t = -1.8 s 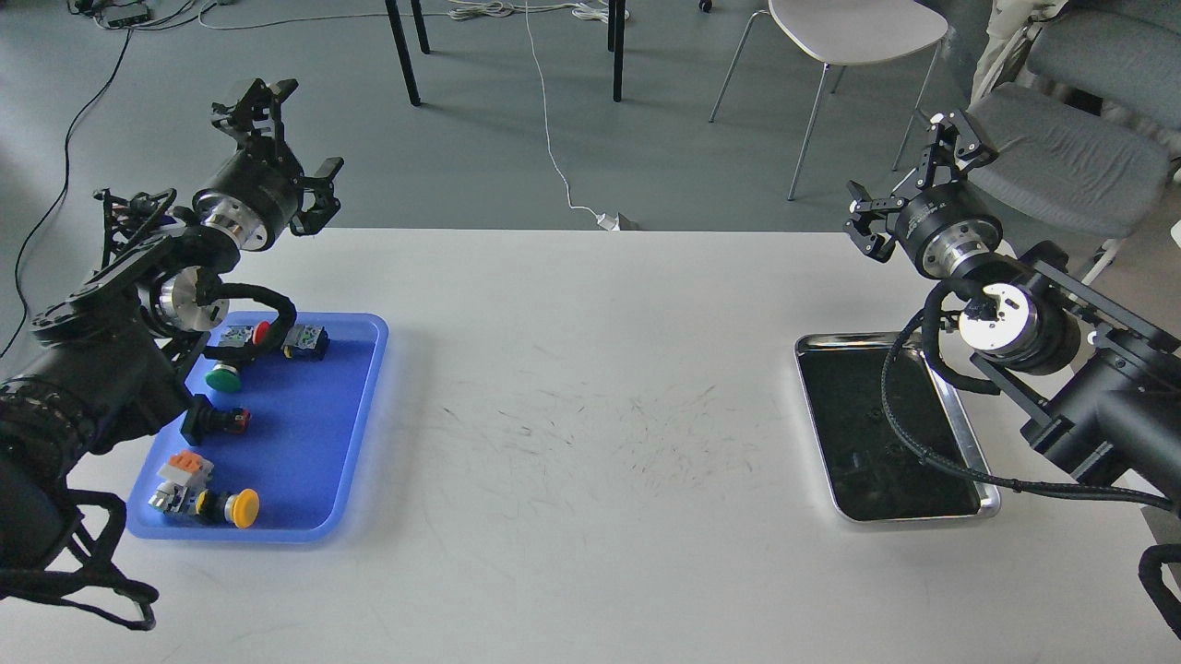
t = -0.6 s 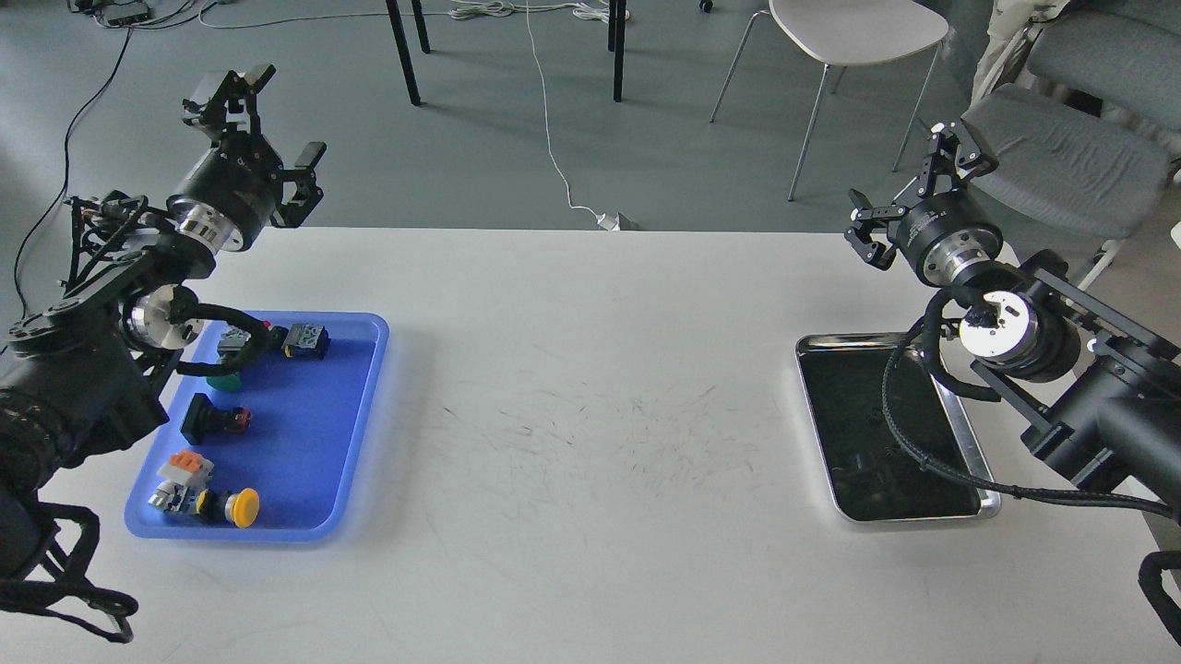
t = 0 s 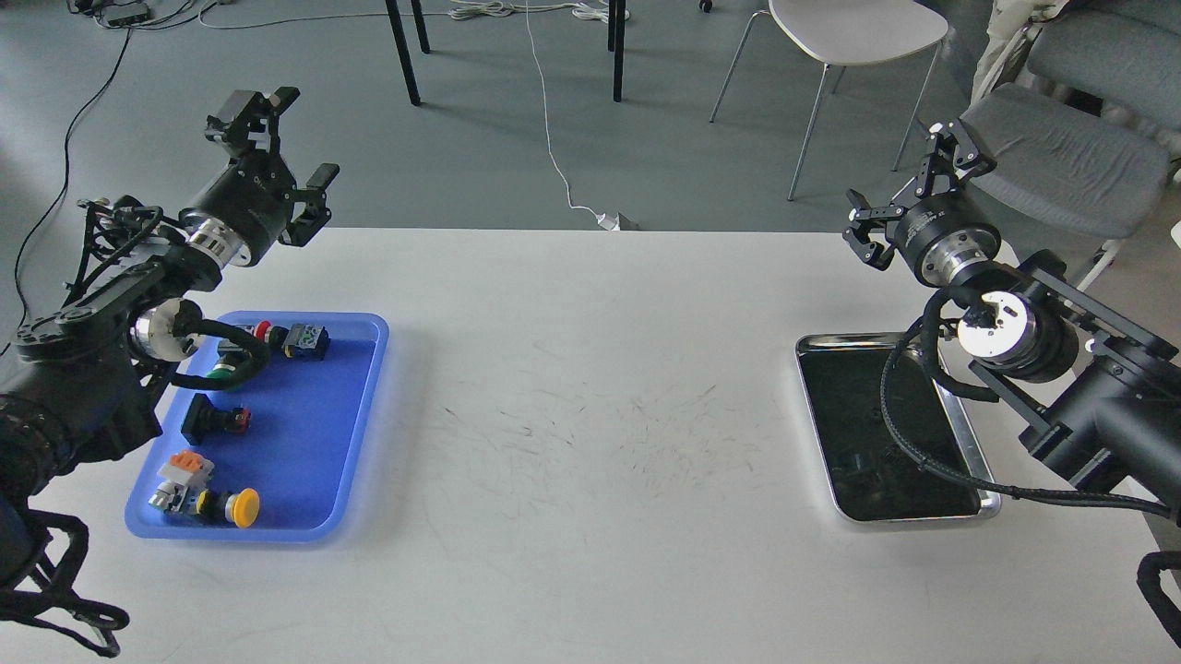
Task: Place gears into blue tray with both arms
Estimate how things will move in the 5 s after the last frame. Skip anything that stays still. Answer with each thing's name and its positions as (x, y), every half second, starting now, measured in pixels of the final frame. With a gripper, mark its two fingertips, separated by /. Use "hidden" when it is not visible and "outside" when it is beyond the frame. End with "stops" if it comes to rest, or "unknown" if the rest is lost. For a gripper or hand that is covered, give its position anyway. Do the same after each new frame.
robot's right gripper: (916, 123)/(855, 187) (913, 125)/(852, 189) (925, 122)/(868, 192) (951, 104)/(892, 177) (938, 140)/(902, 216) (946, 152)/(923, 228) (913, 196)/(922, 263) (898, 243)/(937, 287) (889, 300)/(941, 318) (913, 365)/(972, 355) (923, 386)/(979, 362)

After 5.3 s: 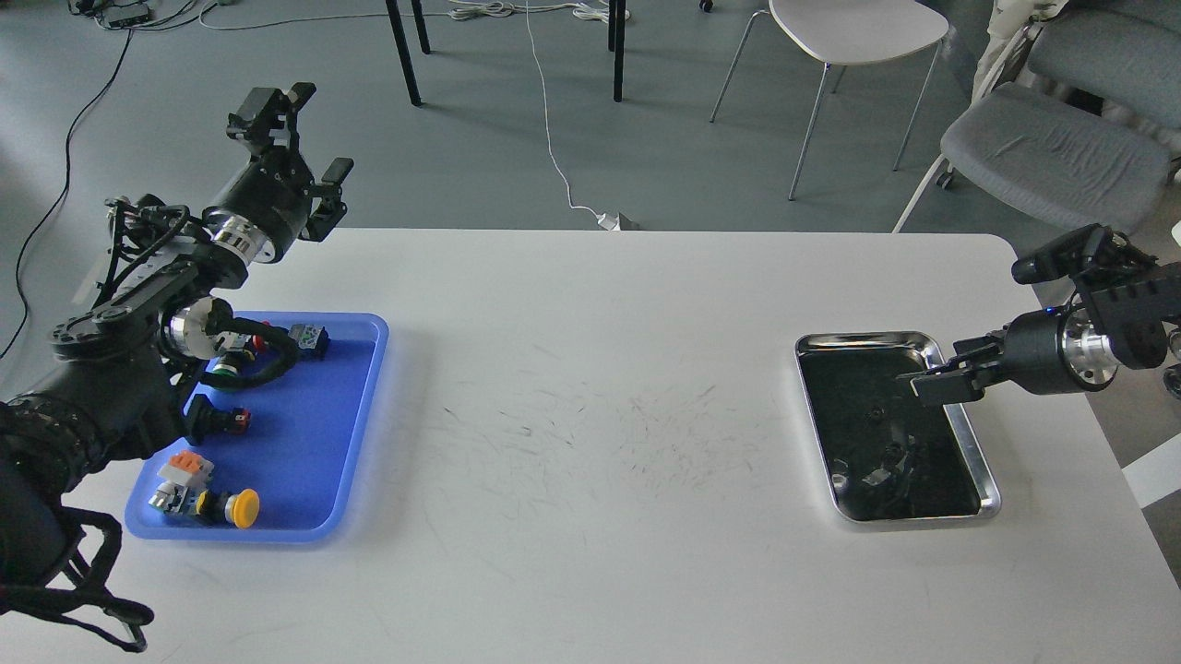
small black gear: (877, 411) (877, 411) (877, 411) (877, 411) hidden hidden (877, 411) (877, 411) (856, 364) (733, 283) (582, 261)
robot's left gripper: (302, 91)/(342, 160) (294, 89)/(335, 158) (291, 88)/(333, 157) (291, 88)/(333, 157) (289, 89)/(331, 158) (290, 90)/(331, 159) (290, 94)/(331, 162) (293, 99)/(333, 166) (296, 103)/(335, 171) (289, 100)/(329, 167) (258, 92)/(300, 161)
robot's right gripper: (900, 387)/(952, 356) (871, 412)/(916, 373) (872, 426)/(911, 388) (873, 423)/(905, 391) (852, 426)/(881, 395) (865, 424)/(889, 398) (870, 427)/(884, 411) (881, 425)/(887, 418) (874, 377)/(875, 376) (740, 269)/(741, 269) (589, 248)/(589, 247)

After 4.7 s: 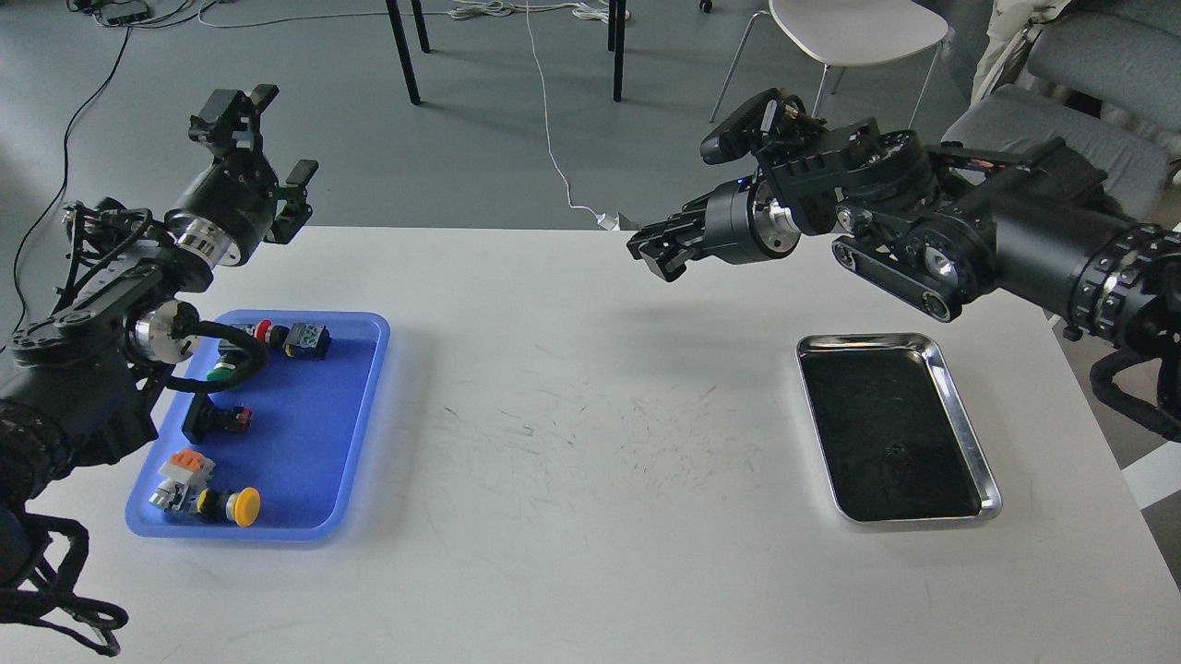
small black gear: (633, 245) (534, 277) (515, 321) (535, 372) (539, 384) (546, 402) (543, 422) (547, 422) (548, 424) (541, 422) (537, 421)
robot's left gripper: (265, 93)/(306, 162) (258, 91)/(300, 160) (247, 87)/(290, 157) (223, 81)/(268, 151) (203, 68)/(251, 140) (175, 49)/(226, 124) (168, 40)/(220, 117) (162, 37)/(215, 115) (164, 36)/(217, 114) (168, 45)/(218, 122) (228, 93)/(250, 165)
robot's right gripper: (640, 247)/(641, 247) (527, 271)/(528, 271) (519, 321)/(520, 320) (538, 364)/(538, 363) (539, 388)/(539, 387) (548, 401)/(548, 400) (543, 421)/(545, 420) (543, 429)/(551, 421) (541, 433)/(565, 409) (534, 376)/(567, 357) (549, 215)/(583, 231)

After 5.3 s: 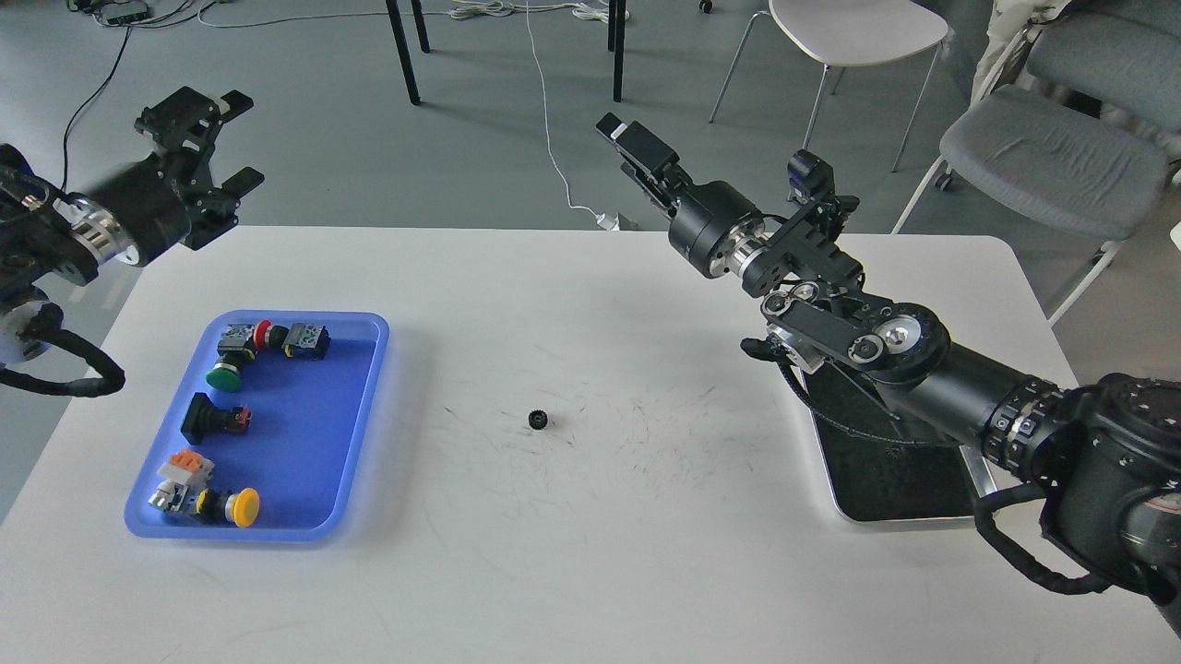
robot's left gripper: (238, 100)/(253, 172) (291, 126)/(286, 187) (387, 216)/(356, 247) (452, 270)/(414, 282) (519, 367)/(477, 357) (491, 338)/(445, 315) (449, 290)/(401, 276) (476, 307)/(434, 252) (481, 298)/(437, 250) (531, 366)/(500, 297) (542, 376)/(515, 304)
robot's right gripper: (605, 121)/(628, 162) (770, 77)/(765, 140) (816, 125)/(816, 191) (848, 173)/(851, 240) (895, 125)/(867, 195) (903, 125)/(874, 194) (919, 125)/(890, 194) (932, 126)/(905, 196) stops

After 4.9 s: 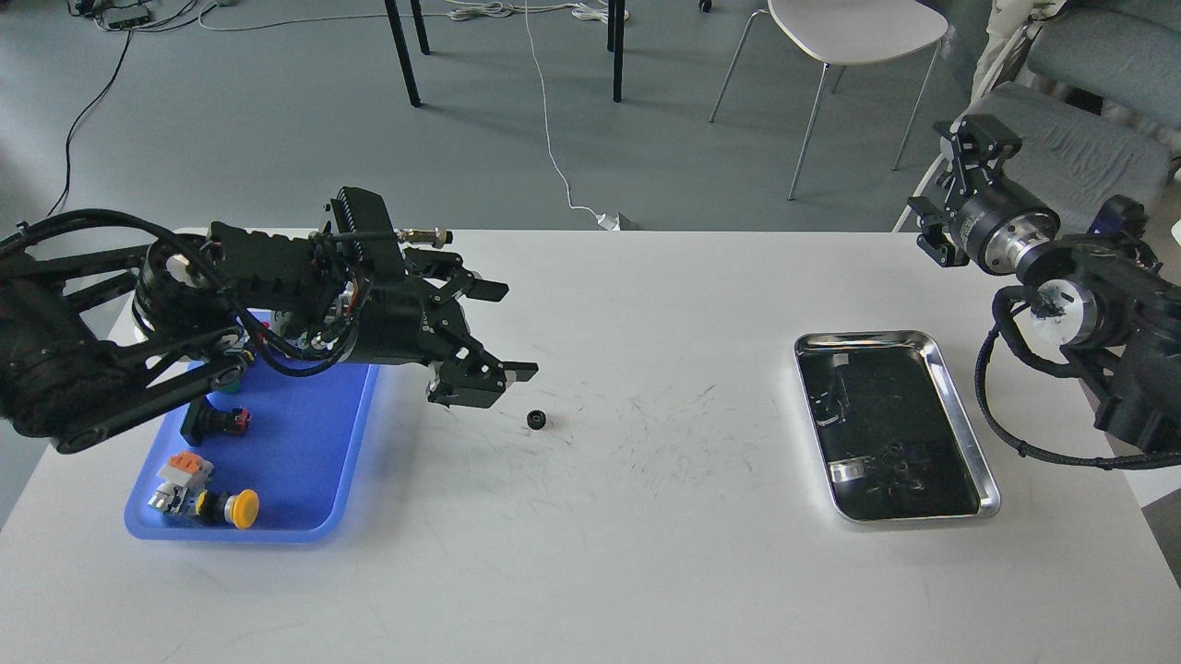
small black gear: (537, 421) hidden hidden (537, 421) (537, 421) (537, 421) (538, 422) (541, 424) (538, 421) (503, 389) (405, 353)
robot's left gripper: (531, 370)/(502, 299) (589, 433)/(567, 361) (590, 446)/(566, 381) (582, 456)/(556, 395) (572, 444)/(551, 395) (553, 433)/(533, 395) (553, 428)/(539, 401) (546, 437)/(537, 418) (543, 430)/(540, 423) (513, 392)/(510, 385) (396, 353)/(392, 347)
robot's right gripper: (939, 125)/(914, 195) (998, 89)/(956, 160) (1038, 76)/(983, 145) (1037, 126)/(986, 190) (1016, 140)/(968, 204) (1012, 141)/(965, 204) (1008, 146)/(963, 209) (1003, 148)/(959, 211) (996, 151)/(954, 214) stops

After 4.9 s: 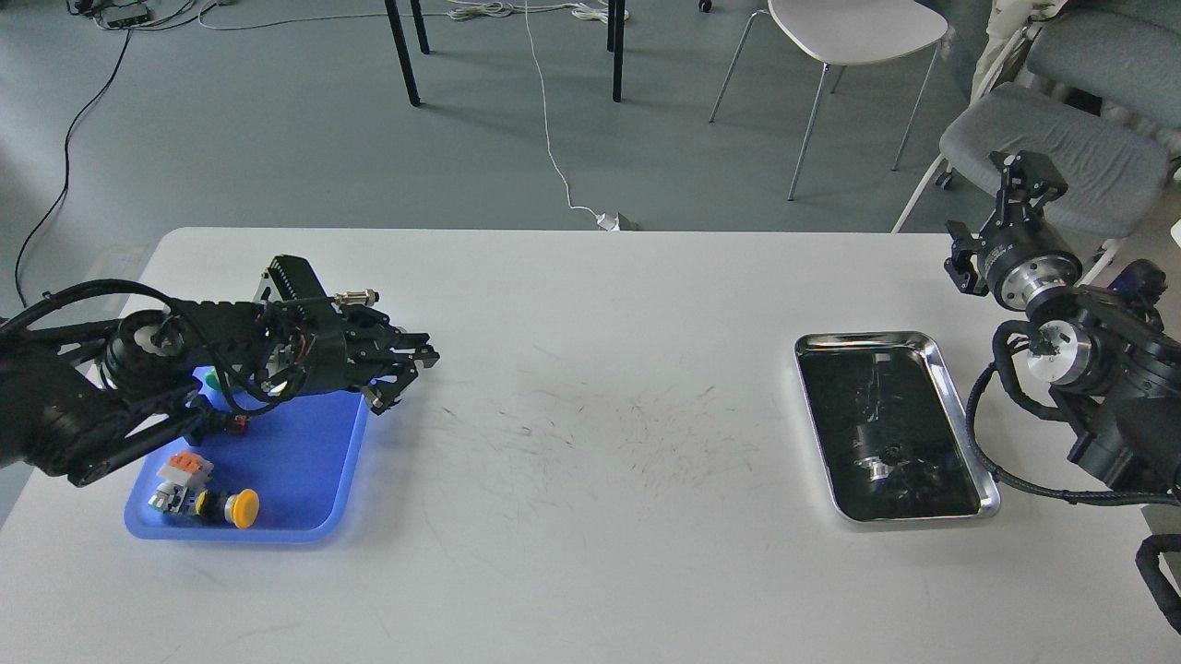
small black gear: (430, 352) (286, 354) (293, 401) (288, 424) (284, 426) (310, 433) (292, 441) stops
robot's left gripper: (427, 357)/(423, 350) (284, 364)/(279, 358) (293, 399)/(288, 393) (297, 429)/(291, 424) (285, 430)/(279, 423) (313, 436)/(307, 429) (294, 447)/(286, 438) (301, 447)/(282, 429) (301, 398)/(269, 380) (247, 273)/(204, 281) (224, 215)/(198, 253)
robot's right gripper: (994, 156)/(952, 218) (992, 152)/(950, 215) (983, 162)/(945, 225) (979, 165)/(942, 228) (974, 167)/(938, 230) (973, 167)/(938, 230) (971, 168)/(936, 231) (968, 168)/(933, 231) (957, 172)/(927, 235) (929, 154)/(912, 220) (923, 173)/(931, 237)

